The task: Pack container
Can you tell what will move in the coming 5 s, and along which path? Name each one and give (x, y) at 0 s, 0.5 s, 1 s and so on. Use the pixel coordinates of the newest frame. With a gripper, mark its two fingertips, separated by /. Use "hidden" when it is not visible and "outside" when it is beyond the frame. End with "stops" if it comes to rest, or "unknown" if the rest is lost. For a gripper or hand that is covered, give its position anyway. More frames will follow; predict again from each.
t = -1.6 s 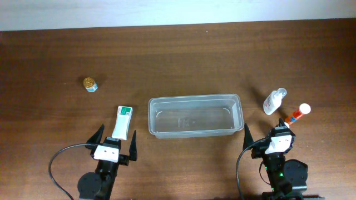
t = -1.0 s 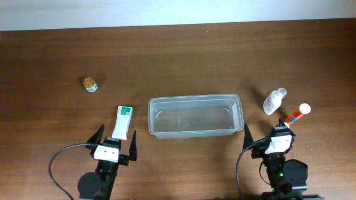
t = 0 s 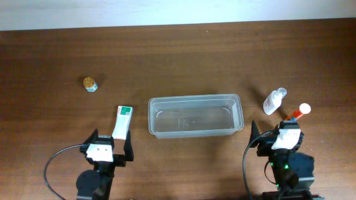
white spray bottle: (274, 101) (274, 101) (274, 101) (274, 101) (270, 99) (261, 96) (247, 101) (234, 106) (231, 107) stops
orange tube with white cap: (298, 114) (298, 114) (298, 114) (298, 114) (298, 114) (298, 114) hidden hidden (299, 114) (300, 114) (293, 108)
robot's left gripper: (98, 130)/(128, 131) (92, 121)/(123, 120) (106, 113)/(134, 114) stops
robot's right gripper: (254, 121)/(284, 121) (268, 102)/(299, 105) (265, 90)/(292, 96) (272, 96)/(278, 97) (276, 93)/(282, 94) (248, 89)/(255, 89) (229, 102)/(236, 102) (229, 101)/(245, 101) (303, 94)/(326, 107) (295, 114)/(305, 121) (294, 105)/(299, 107)

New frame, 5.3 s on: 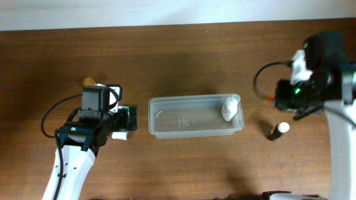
orange tube with white cap: (280, 97) (248, 111) (237, 122) stops
dark bottle with white cap: (278, 131) (278, 131) (278, 131) (278, 131) (278, 131) (278, 131) (278, 131) (278, 131) (278, 125) (279, 110) (248, 109)
robot's right gripper: (276, 103)/(282, 104) (243, 115)/(249, 114) (233, 128)/(240, 127) (232, 123)/(245, 122) (287, 93)/(310, 100) (273, 128)/(292, 137) (273, 125)/(289, 133) (274, 127)/(285, 132) (276, 128)/(283, 131) (283, 112)/(289, 113) (240, 103)/(246, 102)

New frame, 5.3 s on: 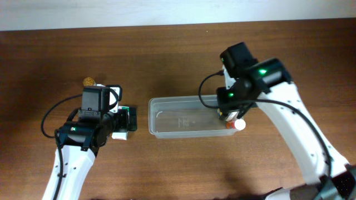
dark bottle with white cap: (225, 110) (221, 121) stops
white and green box: (122, 123) (122, 123) (122, 123) (122, 123) (123, 123) (128, 111) (149, 95) (184, 120) (181, 127) stops
robot's left gripper: (106, 115)/(135, 115) (106, 115)/(135, 115) (106, 115)/(134, 115) (95, 116)/(122, 112) (114, 127)/(135, 125) (119, 128)/(128, 127) (155, 94)/(162, 97) (177, 116)/(182, 124) (163, 96)/(181, 116) (81, 77)/(111, 75) (85, 86)/(108, 79)
robot's right gripper: (224, 107)/(229, 106) (218, 118)/(227, 117) (221, 100)/(236, 98) (279, 90)/(304, 97) (273, 98)/(297, 104) stops

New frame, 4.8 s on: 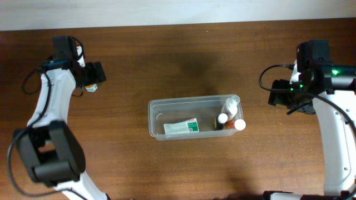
small jar with gold lid: (90, 84) (90, 84) hidden hidden hidden hidden (188, 116) stops
robot's left gripper: (77, 83)/(102, 75) (87, 86)/(110, 80) (93, 87)/(102, 84) (108, 78)/(118, 77) (186, 106)/(195, 111) (184, 106)/(203, 117) (112, 67)/(143, 67) (83, 87)/(117, 83) (87, 152)/(118, 150) (87, 159)/(118, 156) (87, 159)/(118, 156)
robot's right gripper: (272, 100)/(296, 106) (272, 99)/(296, 105) (272, 100)/(296, 105) (272, 100)/(296, 106) (272, 100)/(296, 106) (272, 100)/(296, 106) (257, 86)/(285, 87) (263, 86)/(294, 88) (253, 135)/(283, 138) (253, 135)/(282, 138) (249, 120)/(278, 117)

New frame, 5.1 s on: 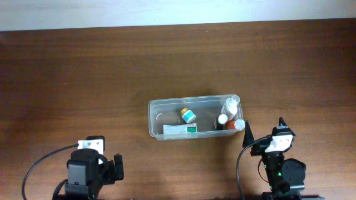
robot's left gripper: (87, 159)/(118, 156) (87, 159)/(118, 156) (86, 158)/(117, 155) (86, 127)/(117, 125) (92, 128)/(123, 128) stops

